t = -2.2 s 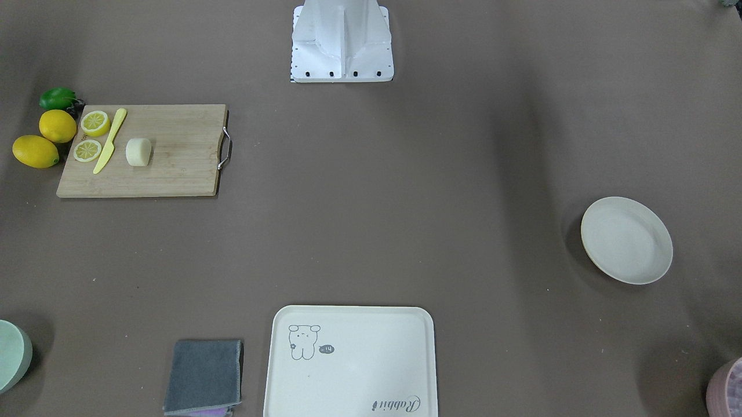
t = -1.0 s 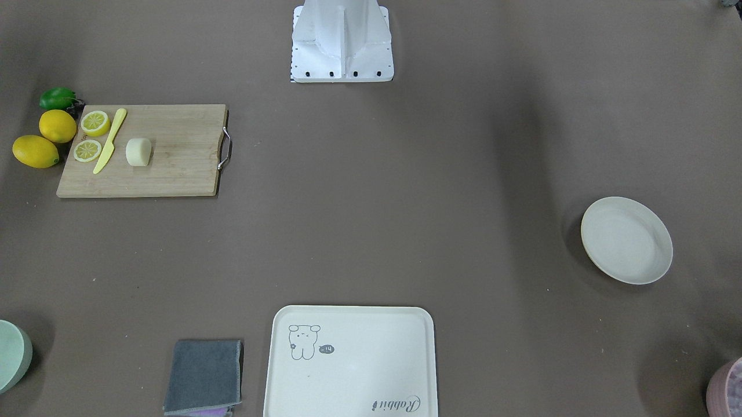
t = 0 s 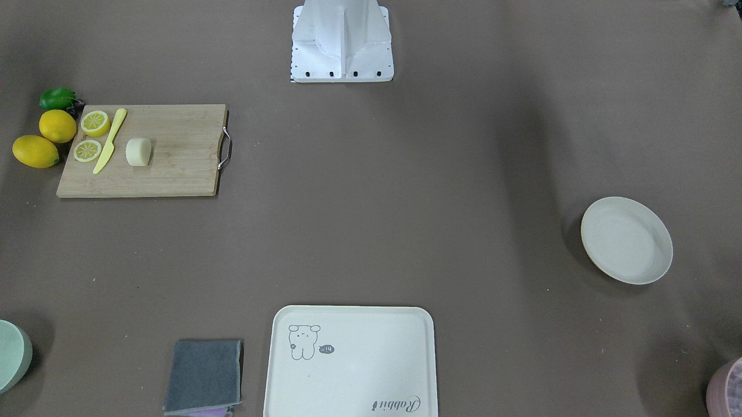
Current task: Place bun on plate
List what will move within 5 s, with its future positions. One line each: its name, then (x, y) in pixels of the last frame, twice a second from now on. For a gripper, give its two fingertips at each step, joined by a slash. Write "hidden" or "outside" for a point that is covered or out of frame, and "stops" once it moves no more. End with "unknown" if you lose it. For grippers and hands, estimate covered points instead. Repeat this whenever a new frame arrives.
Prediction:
white round plate: (627, 240) (627, 240) (627, 240) (627, 240) (627, 240) (627, 240) (627, 240) (624, 241) (618, 243) (611, 245) (562, 244)
robot's left gripper: outside outside outside/(733, 170) (719, 210)/(681, 203) (695, 225)/(661, 221) (691, 230)/(658, 227) (683, 233)/(655, 230) (671, 233)/(658, 232) (670, 233)/(658, 232) (660, 236)/(659, 236) (620, 243)/(619, 243)
robot's right gripper: outside outside outside outside (2, 154)/outside stops

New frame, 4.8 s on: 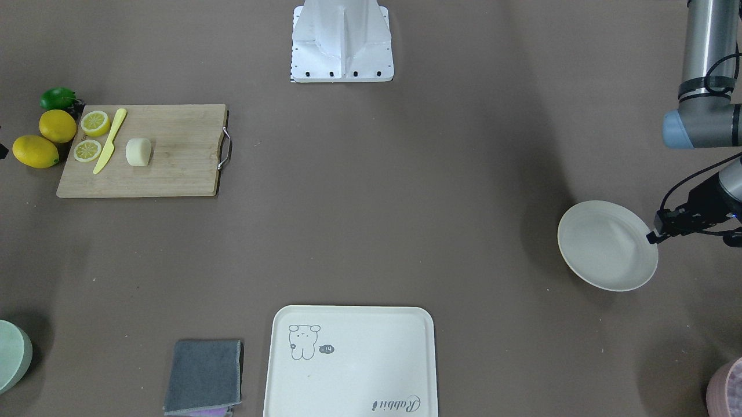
white round plate: (607, 246) (513, 241) (454, 225) (399, 208) (344, 190) stops
pale steamed bun: (139, 152) (139, 152) (139, 152) (139, 152) (139, 152) (139, 152) (139, 152) (139, 152) (139, 152) (143, 154) (179, 160)
robot's left gripper: (651, 241)/(650, 241) (561, 236)/(560, 236) (453, 215)/(452, 215) (396, 193)/(395, 193) (386, 185)/(385, 185) (398, 182)/(381, 180) (514, 197)/(470, 194) (598, 206)/(550, 202) (606, 205)/(559, 201) (613, 205)/(566, 201) (728, 218)/(673, 211)
robot's right gripper: (3, 155)/outside (3, 156)/outside (8, 161)/outside (31, 170)/outside (61, 173)/(17, 177) (90, 167)/(48, 169) (111, 159)/(71, 158) (148, 150)/(109, 148) (162, 147)/(124, 147) (152, 150)/(138, 151) (169, 157)/(164, 157)

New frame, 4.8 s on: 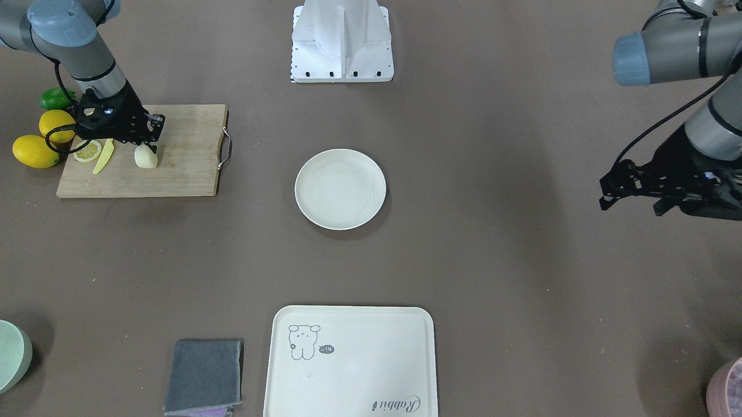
pale steamed bun: (146, 155) (215, 165) (283, 175) (316, 180) (320, 180) stops
robot's left gripper: (650, 211)/(600, 205) outside outside outside outside outside outside outside stops
robot's right gripper: (154, 152)/(148, 153) (198, 162)/(193, 163) (283, 170)/(277, 170) (345, 179)/(318, 175) (353, 179)/(314, 172) (336, 197)/(294, 191) (263, 216)/(214, 210) (122, 217)/(64, 215) outside outside outside

